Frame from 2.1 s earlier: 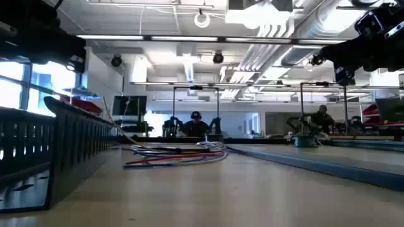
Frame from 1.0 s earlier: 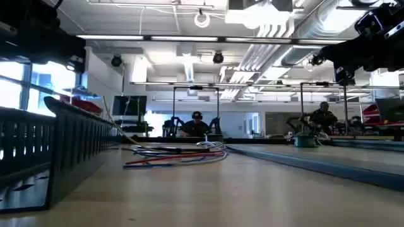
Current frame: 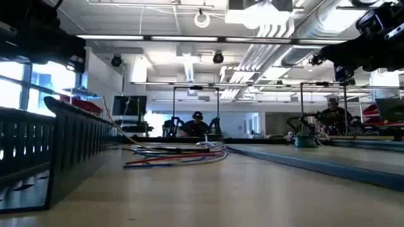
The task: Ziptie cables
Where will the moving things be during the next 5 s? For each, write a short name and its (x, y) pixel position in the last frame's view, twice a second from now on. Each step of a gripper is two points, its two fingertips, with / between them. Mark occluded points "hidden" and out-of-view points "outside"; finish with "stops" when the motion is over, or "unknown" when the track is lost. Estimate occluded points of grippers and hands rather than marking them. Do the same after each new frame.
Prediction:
long black duct cover: (309, 164) (309, 164) (309, 164) (309, 164) (309, 164) (307, 161) (304, 157) (302, 154) (300, 152) stops
left gripper: (85, 41)/(83, 43) (85, 40)/(83, 42) (90, 44)/(88, 46) (94, 48)/(92, 49) stops
right gripper: (319, 52)/(320, 54) (342, 39)/(345, 42) (307, 43)/(310, 46) (272, 68)/(275, 71) (256, 111)/(269, 111) (250, 148)/(274, 144) (254, 152)/(271, 146) (261, 141)/(271, 139) (268, 131)/(271, 132) (285, 142)/(289, 143) (302, 152)/(307, 153)

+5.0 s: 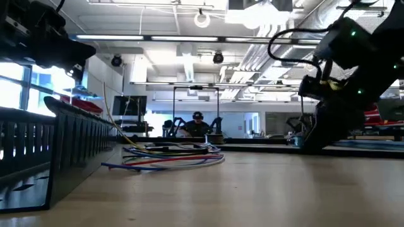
long black duct cover: (298, 151) (288, 149) (268, 147) (267, 147) (264, 146) stops
bundle of colored cables: (169, 156) (169, 156) (168, 156) (168, 156) (168, 156) (168, 156) (168, 154) (169, 152) (184, 134) (222, 92) (259, 49)
black zip tie: (182, 151) (182, 151) (182, 151) (182, 151) (182, 151) (182, 151) (182, 150) (182, 150) (183, 152) (188, 158) (192, 163)
left gripper: (95, 49)/(93, 50) (95, 49)/(93, 50) (95, 49)/(93, 50) (96, 48)/(94, 50) (97, 48)/(95, 50) (99, 48)/(97, 50) (97, 48)/(95, 50) (95, 48)/(93, 50) (98, 46)/(96, 48) (108, 42)/(106, 45) (118, 39)/(117, 42)
right gripper: (302, 152)/(307, 153) (280, 145)/(284, 147) (250, 125)/(253, 127) (256, 137)/(259, 138) (220, 112)/(224, 115) (185, 88)/(188, 91) (172, 97)/(176, 99) (159, 106)/(163, 107) (151, 111)/(156, 112) outside outside

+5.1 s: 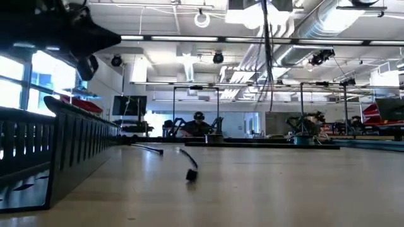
black slotted cable duct: (62, 145) (62, 145) (62, 145) (62, 145) (62, 145) (62, 145) (62, 145) (53, 145) (38, 142) (35, 139) (38, 138)
bundle of colored cables: (266, 41) (236, 89) (199, 98) (203, 117) (208, 136) (211, 152) (211, 153) stops
black zip tie: (193, 164) (193, 166) (193, 166) (198, 165) (203, 164) (206, 164) stops
left gripper: (121, 38)/(119, 41) (122, 30)/(120, 33) (116, 18)/(114, 21) (109, 29)/(106, 31) (102, 39)/(99, 41) (92, 62)/(88, 63) (78, 107)/(84, 109) (66, 114)/(86, 117) (57, 119)/(70, 119) (80, 114)/(84, 114) (76, 128)/(82, 127)
right gripper: outside outside (216, 9)/(221, 11) (242, 24)/(246, 28) (268, 40)/(272, 44) (288, 49)/(292, 53) (288, 50)/(293, 54) (291, 66)/(296, 71) (290, 65)/(296, 71) (287, 63)/(294, 70) (278, 65)/(284, 72)

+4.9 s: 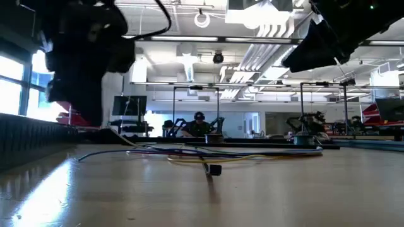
black slotted cable duct: (35, 139) (47, 136) (49, 136) stops
bundle of colored cables: (208, 153) (208, 153) (208, 153) (208, 153) (208, 153) (208, 153) (208, 153) (205, 154) (200, 154) (192, 155) (192, 155)
black zip tie: (206, 164) (206, 164) (206, 164) (208, 165) (209, 165) (209, 165) (213, 166) (239, 171) (234, 170) (227, 168) (227, 168)
left gripper: (95, 125)/(100, 125) (3, 137)/(9, 135) (83, 120)/(87, 118) (113, 113)/(117, 111) (104, 98)/(108, 96) (117, 104)/(121, 102) (127, 115)/(131, 113) (144, 123)/(148, 122) (154, 124)/(158, 122) (144, 113)/(148, 112) (130, 151)/(134, 151)
right gripper: (282, 64)/(288, 71) (263, 68)/(265, 76) (222, 125)/(225, 130) (201, 150)/(205, 153) (189, 132)/(194, 136) (206, 131)/(210, 132) (206, 151)/(211, 153) (195, 139)/(199, 141) (207, 123)/(212, 127) (232, 107)/(236, 110) (237, 113)/(241, 117)

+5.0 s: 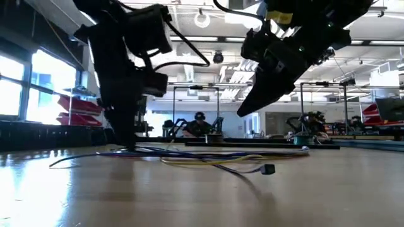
bundle of colored cables: (192, 155) (192, 155) (192, 155) (192, 154) (191, 151) (191, 149) (187, 150) (181, 154) stops
black zip tie: (227, 168) (227, 168) (226, 168) (225, 168) (224, 165) (223, 163) (223, 162) (223, 162) (222, 162) (231, 161) (260, 159)
left gripper: (130, 151)/(134, 151) (137, 124)/(141, 122) (132, 132)/(136, 131) (134, 102)/(138, 100) (130, 104)/(134, 103) (127, 106)/(131, 105) (122, 105)/(126, 103) (111, 102)/(115, 100) (102, 101)/(106, 98) (104, 100)/(109, 97) (113, 104)/(117, 101)
right gripper: (237, 113)/(241, 117) (233, 110)/(237, 113) (231, 110)/(235, 114) (229, 116)/(233, 119) (229, 124)/(233, 127) (228, 132)/(233, 136) (224, 125)/(228, 129) (195, 115)/(200, 119) (159, 133)/(165, 138) (170, 138)/(174, 141) (199, 119)/(202, 121)

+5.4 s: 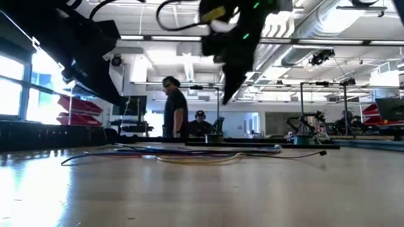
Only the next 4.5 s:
black zip tie: (283, 157) (281, 157) (271, 157) (259, 157) (259, 157) (258, 157) (254, 148) (255, 116) (262, 106) (272, 110)
left gripper: (120, 107)/(124, 104) (133, 119)/(137, 117) (158, 130)/(162, 128) (173, 120)/(176, 118) (177, 114)/(180, 111) (179, 111)/(182, 108) (189, 105)/(192, 101) (225, 88)/(229, 81) (271, 99)/(264, 98) (276, 92)/(273, 91)
right gripper: (223, 103)/(225, 105) (303, 140)/(307, 142) (285, 138)/(290, 140) (259, 115)/(270, 121) (258, 136)/(282, 149) (263, 151)/(282, 161) (262, 142)/(268, 147) (248, 85)/(254, 90) (256, 66)/(261, 70) (267, 69)/(272, 74)

